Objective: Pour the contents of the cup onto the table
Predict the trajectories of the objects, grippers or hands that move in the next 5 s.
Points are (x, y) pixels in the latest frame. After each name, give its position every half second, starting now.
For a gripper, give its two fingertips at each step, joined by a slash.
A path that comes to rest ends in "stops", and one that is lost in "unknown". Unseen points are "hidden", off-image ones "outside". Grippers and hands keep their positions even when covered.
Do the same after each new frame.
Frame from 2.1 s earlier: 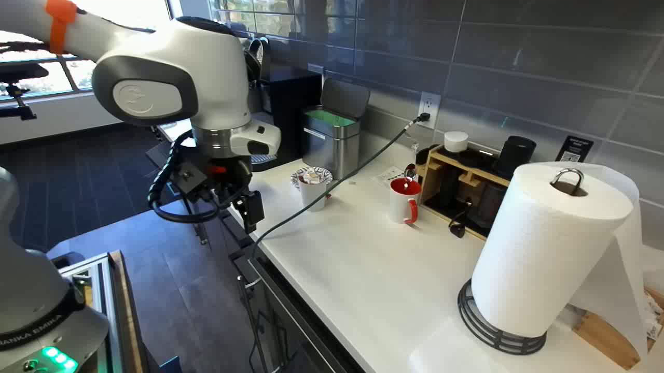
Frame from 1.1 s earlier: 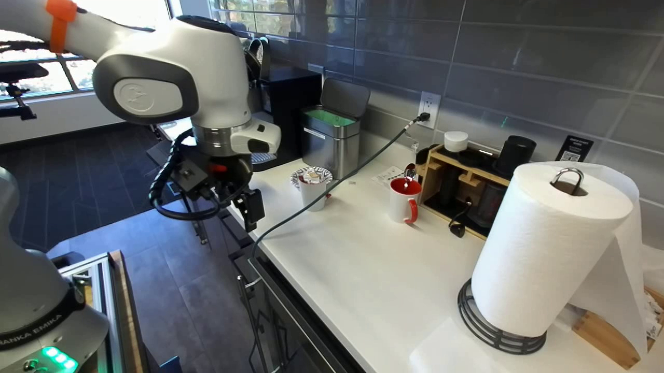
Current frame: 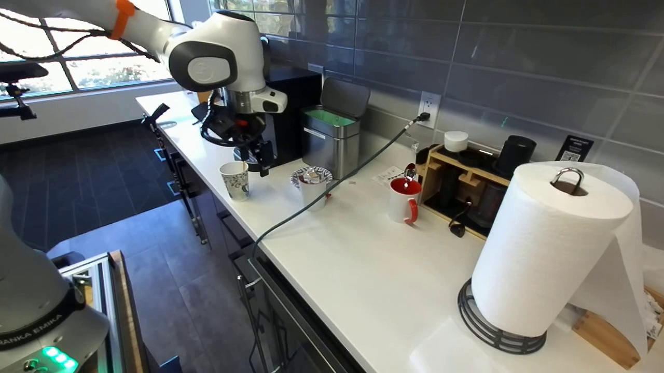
patterned paper cup: (236, 180) (236, 180) (236, 180) (236, 180) (236, 180) (236, 180) (236, 176) (237, 171) (246, 175) (257, 176) (284, 177)
wooden stir stick: (243, 174) (243, 174) (243, 174) (243, 174) hidden hidden hidden hidden (260, 157) (269, 157) (296, 162)
gripper: (265, 176)/(246, 161) (255, 175)/(239, 161) (247, 173)/(233, 160) (249, 173)/(235, 160) (247, 179)/(234, 167) (245, 181)/(239, 175) (246, 175)/(245, 175) (240, 161)/(240, 160) (245, 165)/(245, 164) (248, 166)/(248, 166) (282, 160)/(282, 160)

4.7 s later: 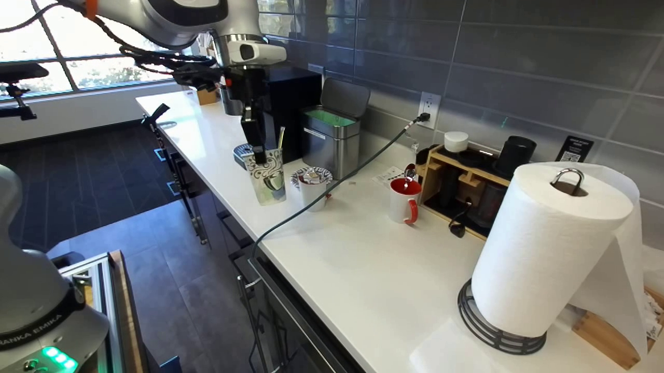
patterned paper cup: (266, 176) (301, 178) (324, 186) (345, 194) (358, 196) (371, 198) (377, 186) (382, 174) (375, 178) (368, 173) (367, 174)
wooden stir stick: (277, 157) (312, 166) hidden hidden hidden hidden hidden (361, 224) stops
gripper: (264, 164)/(264, 163) (300, 160)/(300, 160) (326, 169)/(326, 170) (342, 173)/(342, 174) (346, 174)/(346, 174) (366, 177)/(367, 178) (367, 158)/(367, 160) (376, 150)/(376, 151) (374, 155)/(374, 156) (370, 151)/(370, 152) (368, 157)/(368, 157)

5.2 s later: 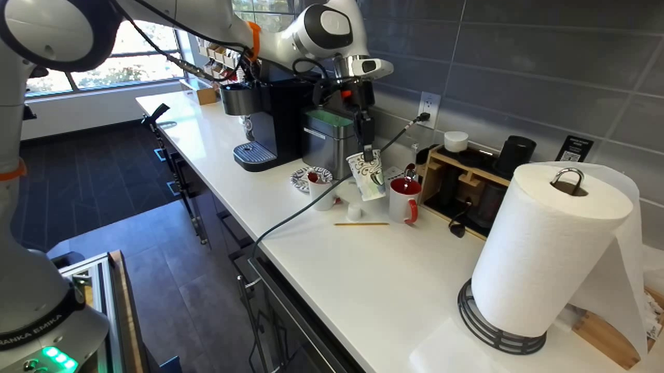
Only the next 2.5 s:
patterned paper cup: (367, 174) (365, 191) (363, 207) (360, 220) (359, 223) (358, 225)
gripper: (370, 161)/(370, 161) (380, 179)/(379, 178) (364, 205)/(365, 204) (352, 226)/(353, 224) (344, 231)/(353, 214) (334, 205)/(342, 179)

